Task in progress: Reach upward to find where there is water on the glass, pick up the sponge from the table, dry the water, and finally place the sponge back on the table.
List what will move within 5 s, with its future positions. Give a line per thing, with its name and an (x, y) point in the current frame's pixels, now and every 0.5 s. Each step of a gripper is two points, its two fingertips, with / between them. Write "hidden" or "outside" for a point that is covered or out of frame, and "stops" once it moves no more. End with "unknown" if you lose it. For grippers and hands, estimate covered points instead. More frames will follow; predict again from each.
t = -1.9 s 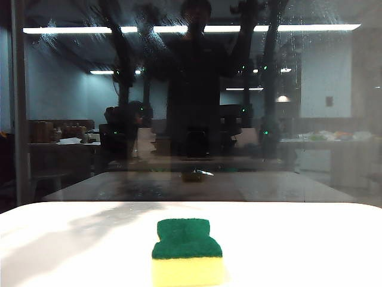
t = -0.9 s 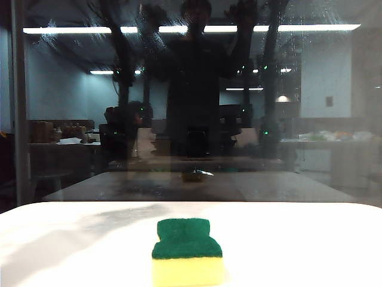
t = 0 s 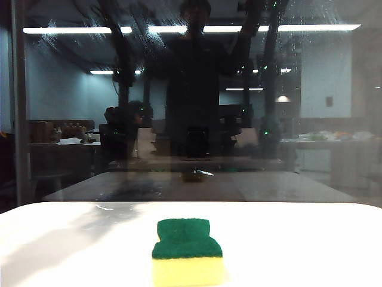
robot's right gripper: outside outside outside outside outside outside outside (291, 19)/(315, 40) (251, 102)/(286, 126) (224, 145)/(275, 177) (175, 210)/(233, 238)

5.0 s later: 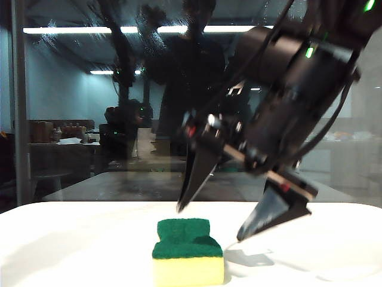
green and yellow sponge: (187, 252) (187, 252) (186, 253) (184, 254) (193, 256) (221, 147) (250, 30) hidden hidden hidden hidden
robot's right gripper: (175, 210)/(233, 238) (159, 225)/(214, 254) (157, 233)/(212, 261) (183, 262)/(204, 272) (197, 266)/(199, 267) (227, 184)/(228, 185) (253, 21)/(254, 22) outside outside outside outside

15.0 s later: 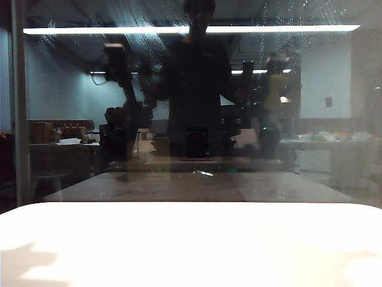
green and yellow sponge: hidden (375, 53) (361, 156) (323, 201) (302, 243) (302, 254) (310, 258) stops
robot's right gripper: outside outside (366, 156)/(368, 157) (302, 210)/(304, 210) (289, 239)/(302, 243) (267, 208)/(295, 216) (287, 181)/(287, 181) (317, 111)/(318, 111) outside outside outside

